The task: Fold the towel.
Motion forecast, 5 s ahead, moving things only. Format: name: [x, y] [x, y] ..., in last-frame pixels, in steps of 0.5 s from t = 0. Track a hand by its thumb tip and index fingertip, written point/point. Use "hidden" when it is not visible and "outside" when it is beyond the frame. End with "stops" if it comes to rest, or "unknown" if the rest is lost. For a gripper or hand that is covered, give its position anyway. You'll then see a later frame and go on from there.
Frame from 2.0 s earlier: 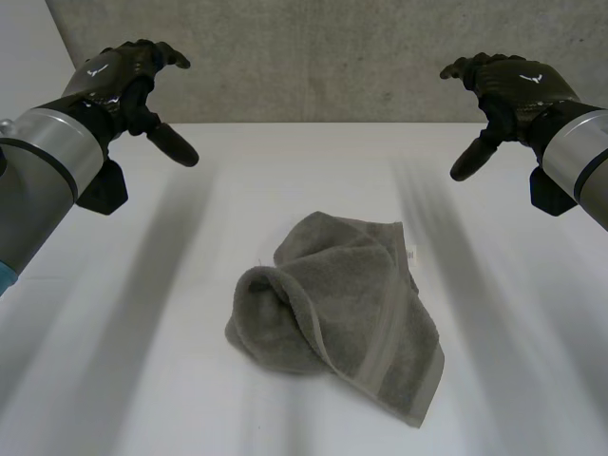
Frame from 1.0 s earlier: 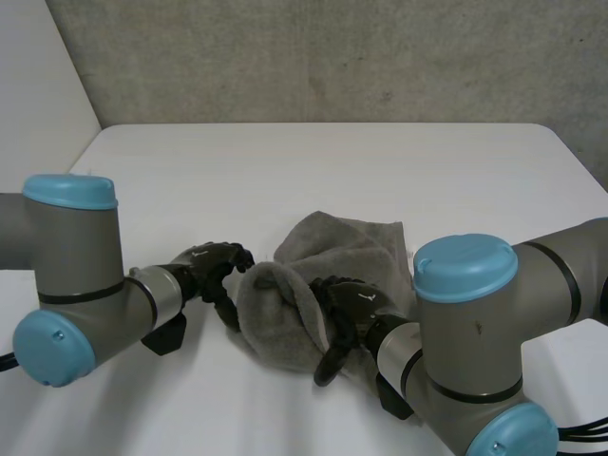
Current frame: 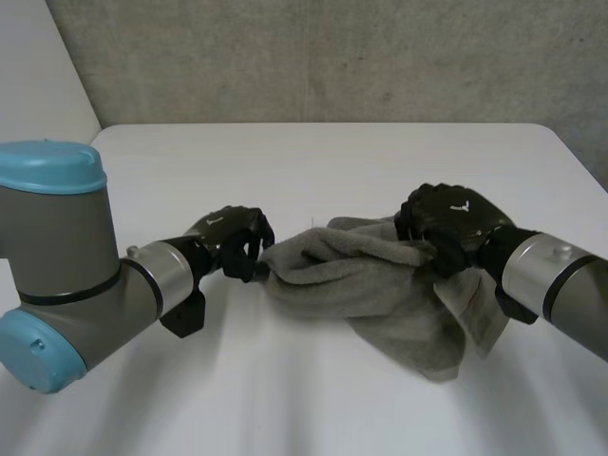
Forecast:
grey towel: [389, 287] [378, 239] [243, 209] [234, 272] [234, 277] [231, 282] [229, 286] [217, 287] [207, 279] [258, 271] [266, 290]
left robot hand: [263, 274]/[268, 256] [234, 187]/[242, 171] [201, 119]/[223, 90] [211, 306]/[237, 265] [215, 291]/[248, 215] [211, 288]/[238, 240] [208, 286]/[228, 266] [201, 258]/[215, 247] [171, 226]/[184, 217] [143, 228]/[151, 209] [171, 267]/[182, 250]
right robot hand: [429, 263]/[405, 238] [412, 180]/[389, 160] [394, 160]/[376, 128] [397, 300]/[346, 213] [364, 294]/[302, 233] [368, 286]/[311, 233] [372, 278]/[319, 233] [318, 279]/[278, 247] [296, 262]/[269, 233] [391, 207]/[376, 195] [397, 282]/[379, 256]

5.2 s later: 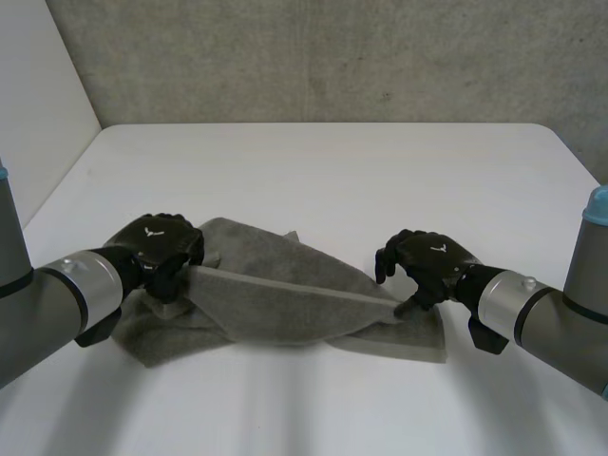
grey towel: [269, 297] [266, 296] [265, 283] [276, 183] [300, 131] [326, 241] [327, 244] [327, 245] stops
left robot hand: [182, 283]/[195, 266] [178, 266]/[189, 248] [176, 235]/[187, 215] [156, 148]/[168, 127] [156, 140]/[172, 116] [203, 286]/[223, 256] [194, 298]/[213, 262] [187, 312]/[203, 276] [186, 311]/[210, 275] [169, 319]/[231, 267] [167, 321]/[220, 271]
right robot hand: [399, 312]/[380, 280] [401, 318]/[374, 289] [394, 272]/[372, 247] [412, 153]/[392, 124] [440, 158]/[414, 120] [442, 300]/[414, 263] [465, 312]/[444, 277] [488, 302]/[478, 279] [500, 295]/[491, 272] [497, 300]/[487, 274] [497, 300]/[487, 274]

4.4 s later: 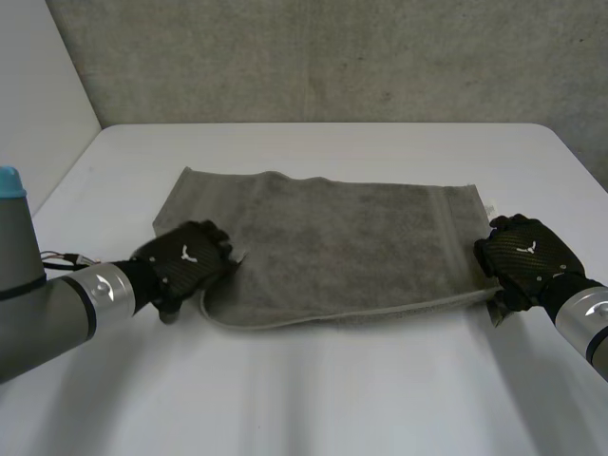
grey towel: [327, 249] [326, 250] [325, 250] [323, 255] [318, 266] [328, 272] [326, 267] [325, 267] [324, 271] [323, 261] [323, 256]
left robot hand: [169, 318]/[233, 266] [168, 321]/[223, 270] [166, 323]/[212, 275] [157, 315]/[190, 277] [136, 290]/[149, 276] [141, 271]/[151, 255] [163, 238]/[174, 222] [150, 256]/[159, 238] [141, 261]/[151, 243] [163, 232]/[170, 214] [168, 231]/[176, 200]
right robot hand: [497, 300]/[487, 275] [497, 300]/[487, 274] [497, 299]/[487, 274] [501, 299]/[489, 276] [510, 297]/[493, 282] [505, 255]/[475, 237] [470, 226]/[446, 208] [478, 241]/[452, 221] [485, 251]/[458, 233] [473, 229]/[451, 211] [478, 236]/[452, 205]

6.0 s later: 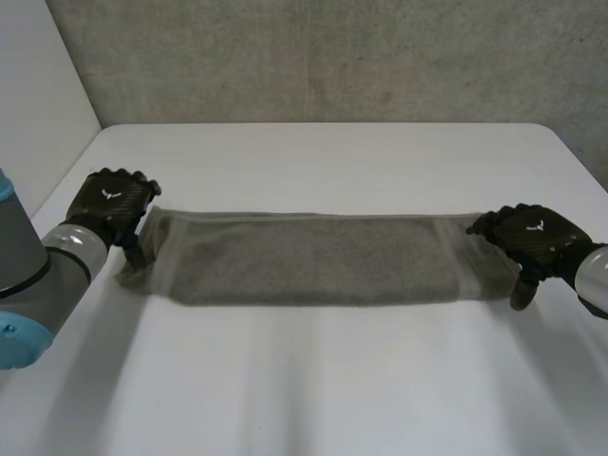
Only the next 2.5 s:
grey towel: [322, 259] [322, 259] [356, 261] [390, 266] [342, 272] [342, 272]
left robot hand: [139, 265]/[158, 191] [122, 287]/[137, 217] [115, 293]/[128, 225] [119, 292]/[131, 222] [158, 287]/[174, 213] [248, 243]/[265, 156]
right robot hand: [518, 305]/[469, 231] [511, 301]/[480, 254] [529, 245]/[507, 213] [502, 195]/[480, 169] [311, 281]/[273, 244] [421, 271]/[364, 207]

